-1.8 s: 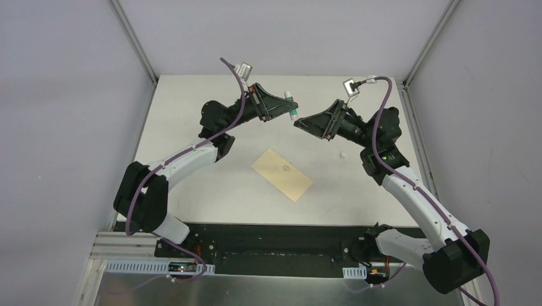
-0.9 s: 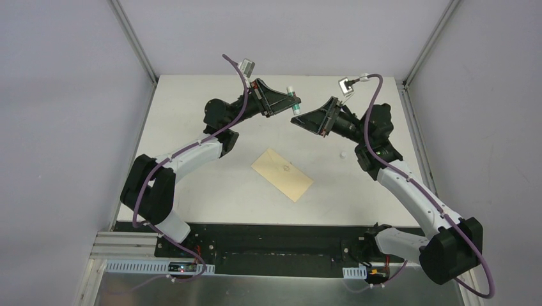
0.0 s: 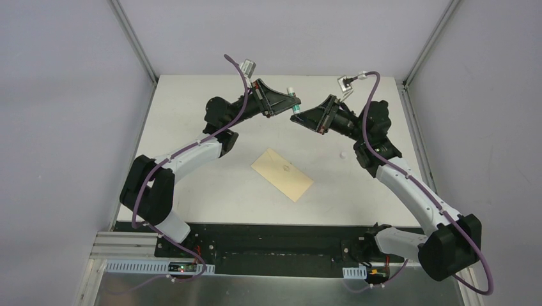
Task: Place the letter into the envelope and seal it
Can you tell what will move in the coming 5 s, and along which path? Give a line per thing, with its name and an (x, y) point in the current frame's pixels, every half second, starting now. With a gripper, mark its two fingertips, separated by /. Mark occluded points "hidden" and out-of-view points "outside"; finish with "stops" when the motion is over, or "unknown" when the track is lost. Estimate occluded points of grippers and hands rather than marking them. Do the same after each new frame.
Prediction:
green and white glue stick: (294, 101) (289, 105) (286, 107) (283, 107) (281, 102) (283, 99) (283, 100) (283, 101) stops
robot's left gripper: (299, 100)/(299, 100) (296, 103)/(296, 103) (292, 109)/(293, 109) (288, 106)/(290, 106) (287, 98)/(288, 98) (288, 96)/(289, 96) (289, 97)/(289, 96) (289, 99)/(290, 99) stops
robot's right gripper: (291, 116)/(293, 116) (284, 121)/(287, 120) (286, 126)/(290, 125) (285, 131)/(303, 126) (285, 122)/(292, 119) (283, 111)/(285, 111) (280, 111)/(281, 111) (280, 113)/(281, 114) (280, 115)/(281, 115) stops

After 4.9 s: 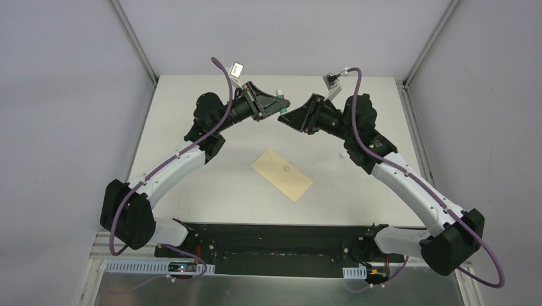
robot's right gripper: (279, 117)/(283, 117) (278, 119)/(282, 119) (279, 121)/(284, 120) (270, 129)/(291, 119) (275, 129)/(283, 122) (278, 117)/(278, 115) (279, 112)/(279, 111) (278, 112)/(280, 112) (281, 117)/(286, 116) (280, 121)/(293, 117) (283, 138)/(304, 126)

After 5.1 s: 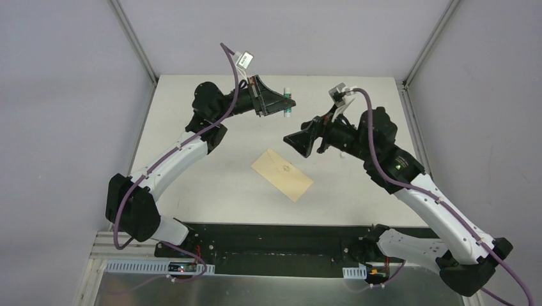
green and white glue stick: (287, 102) (291, 98) (295, 97) (295, 97) (294, 101) (292, 106) (287, 112) (283, 135) (285, 150) (288, 154) (290, 153)
robot's left gripper: (294, 101)/(294, 101) (298, 98)/(297, 98) (302, 96)/(301, 96) (302, 97)/(302, 98) (301, 102)/(302, 102) (302, 108)/(303, 109) (294, 111)/(295, 112) (290, 139)/(290, 141) (290, 151)/(290, 154) (295, 155)/(295, 158) (296, 154)/(296, 157)
robot's right gripper: (284, 137)/(300, 125) (289, 119)/(293, 116) (290, 109)/(289, 108) (287, 110)/(289, 110) (287, 115)/(292, 114) (281, 127)/(298, 122) (303, 136)/(323, 132) (327, 140)/(346, 143) (329, 143)/(347, 147) (335, 149)/(348, 153) (339, 153)/(350, 156)

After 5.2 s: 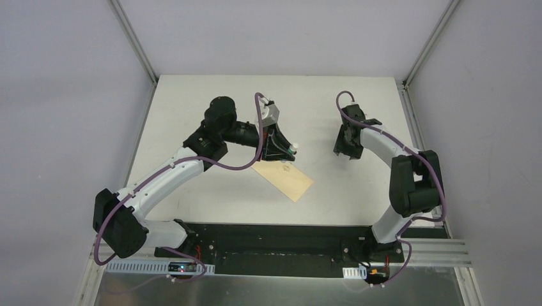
green and white glue stick: (290, 153) (292, 153) (295, 153) (297, 152) (294, 155) (285, 163) (285, 162) (285, 161) (285, 161) (285, 164) (285, 167)
small white cap: (343, 155) (343, 155) (343, 155) (342, 153) (336, 148) (320, 146) (308, 150) (299, 155) (296, 156) (296, 158) (296, 161)
robot's left gripper: (297, 154)/(296, 156) (298, 154)/(298, 156) (300, 153)/(300, 156) (303, 154)/(303, 156) (302, 154)/(302, 157) (292, 164)/(291, 167) (292, 163)/(291, 166) (293, 163)/(292, 166) (293, 163)/(293, 167) stops
robot's right gripper: (339, 154)/(350, 157) (340, 156)/(348, 158) (341, 154)/(348, 156) (341, 154)/(345, 155) (337, 142)/(341, 143) (318, 141)/(320, 142) (305, 147)/(306, 148) (298, 151)/(299, 152) (295, 151)/(297, 152) (295, 154)/(296, 155) (296, 157)/(297, 158)

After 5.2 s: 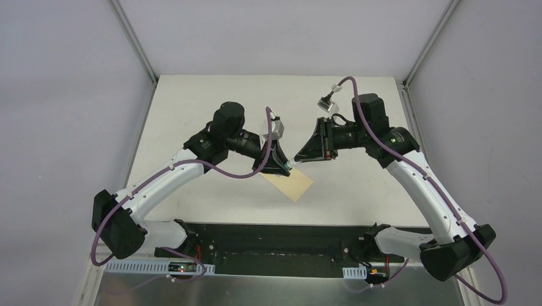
green and white glue stick: (285, 168) (285, 170) (285, 173) (285, 176) (285, 176) (285, 174) (278, 164) (263, 149) (255, 144) stops
small white cap: (296, 162) (296, 163) (295, 166) (293, 169) (293, 169) (292, 168) (282, 156) hidden hidden hidden hidden
robot's left gripper: (292, 169)/(292, 172) (293, 170)/(292, 173) (293, 175)/(292, 177) (293, 176)/(292, 178) (293, 176)/(292, 178) (293, 176)/(293, 178) (286, 172)/(288, 173) (264, 146)/(266, 147) (256, 146)/(259, 146) (253, 145)/(259, 146) (252, 145)/(260, 146)
robot's right gripper: (295, 159)/(297, 159) (295, 160)/(297, 160) (295, 164)/(297, 164) (293, 167)/(295, 166) (291, 168)/(294, 167) (291, 167)/(295, 166) (301, 152)/(319, 152) (306, 150)/(327, 152) stops

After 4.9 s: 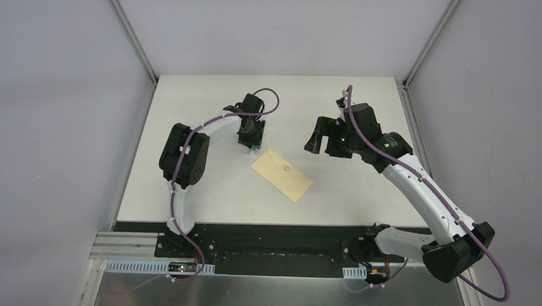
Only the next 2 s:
robot's left gripper: (252, 145)/(260, 146) (251, 143)/(262, 145) (249, 118)/(271, 121) (249, 107)/(271, 112) (246, 108)/(268, 113)
robot's right gripper: (306, 147)/(327, 150) (307, 146)/(328, 149) (307, 143)/(330, 147) (310, 128)/(335, 132) (309, 123)/(333, 128)

